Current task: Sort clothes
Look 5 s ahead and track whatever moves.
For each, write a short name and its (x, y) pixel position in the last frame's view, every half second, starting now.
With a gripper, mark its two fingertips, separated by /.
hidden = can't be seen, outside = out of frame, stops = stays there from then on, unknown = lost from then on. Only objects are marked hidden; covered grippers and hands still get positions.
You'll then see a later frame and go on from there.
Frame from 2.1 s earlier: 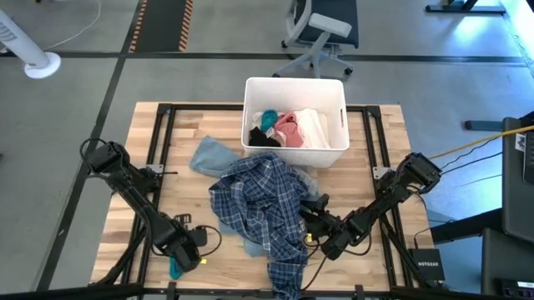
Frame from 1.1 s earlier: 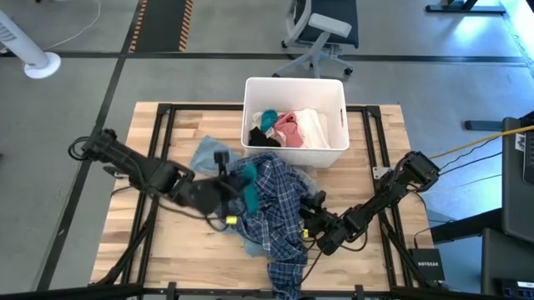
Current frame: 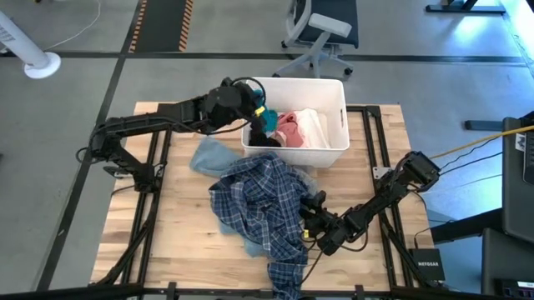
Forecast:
teal sock: (260, 109) (261, 123) (262, 131) stops
robot's left gripper: (261, 95)/(261, 96) (252, 100)/(259, 109) (236, 118)/(242, 128) (231, 153)/(234, 161) (228, 161)/(231, 169) (228, 163)/(231, 172) (229, 169)/(231, 178) (229, 178)/(230, 187) (237, 185)/(237, 193) stops
robot's right gripper: (298, 209)/(299, 200) (298, 209)/(299, 200) (299, 212)/(299, 203) (306, 214)/(304, 203) (304, 205)/(305, 192) (304, 202)/(305, 186) (302, 198)/(302, 183) (306, 200)/(305, 185) (287, 207)/(284, 193) (280, 204)/(277, 192) (286, 196)/(285, 187)

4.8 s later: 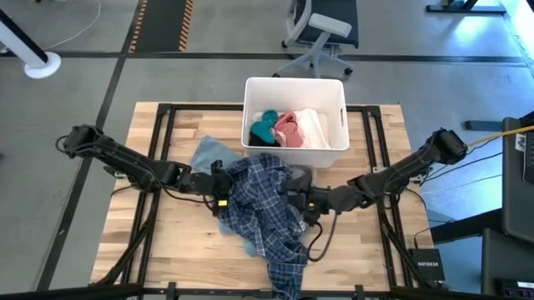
blue plaid shirt: (265, 212) (266, 211) (266, 211) (266, 210) (266, 209) (266, 208) (264, 207) (266, 184) (278, 134) (298, 95) (288, 122)
robot's left gripper: (240, 185)/(241, 194) (241, 185)/(241, 194) (242, 186)/(242, 195) (248, 190)/(248, 199) (249, 189)/(249, 198) (249, 188)/(249, 197) (230, 179)/(231, 187) (225, 173)/(227, 182) stops
robot's right gripper: (280, 199)/(279, 188) (282, 205)/(278, 199) (267, 203)/(261, 203) (251, 195)/(245, 194) (242, 191)/(235, 190) (243, 189)/(242, 189) (253, 185)/(253, 185) (264, 140)/(264, 140) (305, 40)/(306, 39) (312, 28)/(313, 27) (299, 68)/(299, 67)

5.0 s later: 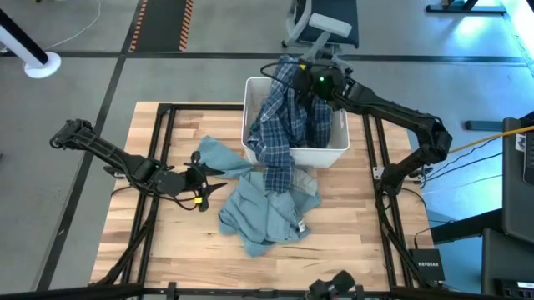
blue plaid shirt: (288, 122) (288, 127) (287, 128) (285, 128) (284, 130) (284, 131) stops
robot's left gripper: (225, 173)/(227, 182) (225, 173)/(227, 182) (225, 173)/(227, 182) (225, 173)/(227, 182) (226, 173)/(227, 182) (226, 173)/(227, 182) (225, 173)/(227, 182) (226, 173)/(228, 182) (225, 173)/(227, 182) (226, 174)/(228, 182) (239, 178)/(241, 187)
robot's right gripper: (299, 68)/(299, 67) (294, 85)/(295, 82) (299, 82)/(304, 69) (298, 92)/(301, 76) (302, 101)/(304, 85) (309, 137)/(306, 122) (324, 148)/(324, 134) (309, 143)/(307, 127) (316, 125)/(316, 110) (320, 152)/(318, 137) (274, 151)/(272, 135)

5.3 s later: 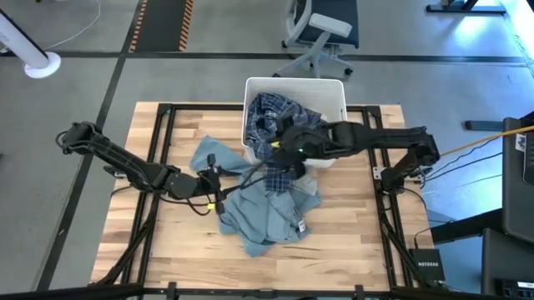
blue plaid shirt: (283, 135) (284, 136) (284, 136) (284, 136) (284, 136) (284, 135) (285, 130) (288, 118) (294, 114) (297, 117) (299, 115)
robot's right gripper: (272, 154)/(269, 140) (311, 175)/(306, 161) (308, 195)/(304, 182) (304, 177)/(307, 167) (294, 169)/(297, 158) (285, 166)/(288, 154) (274, 165)/(274, 163) (282, 122)/(282, 122) (303, 87)/(304, 86) (307, 114)/(308, 106) (316, 121)/(317, 108)

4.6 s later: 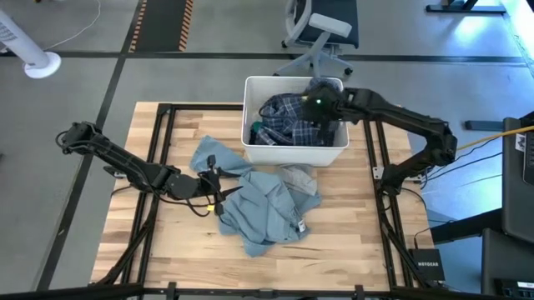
robot's right gripper: (309, 117)/(310, 108) (316, 119)/(318, 105) (316, 147)/(315, 134) (311, 173)/(306, 160) (317, 146)/(315, 133) (320, 126)/(319, 113) (305, 124)/(303, 112) (298, 127)/(297, 113) (300, 185)/(294, 171) (308, 197)/(303, 185) (319, 200)/(313, 190)

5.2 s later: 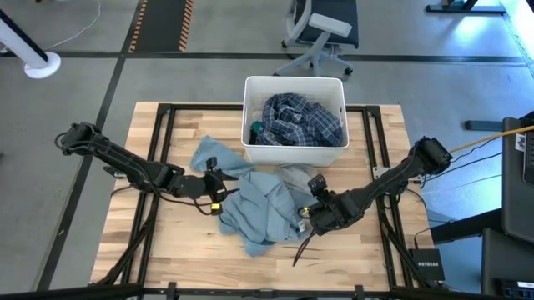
gray sock: (299, 179) (299, 179) (298, 179) (295, 179) (295, 180) (295, 180) (295, 180) (295, 179) (293, 164) (290, 141) (287, 118)
robot's right gripper: (318, 197)/(312, 188) (313, 187)/(307, 181) (308, 184)/(307, 183) (299, 166)/(299, 166) (304, 184)/(303, 182) (323, 193)/(316, 181) (310, 193)/(304, 183) (303, 177)/(302, 177) (299, 165)/(299, 165) (297, 147)/(297, 146) (299, 104)/(299, 104)

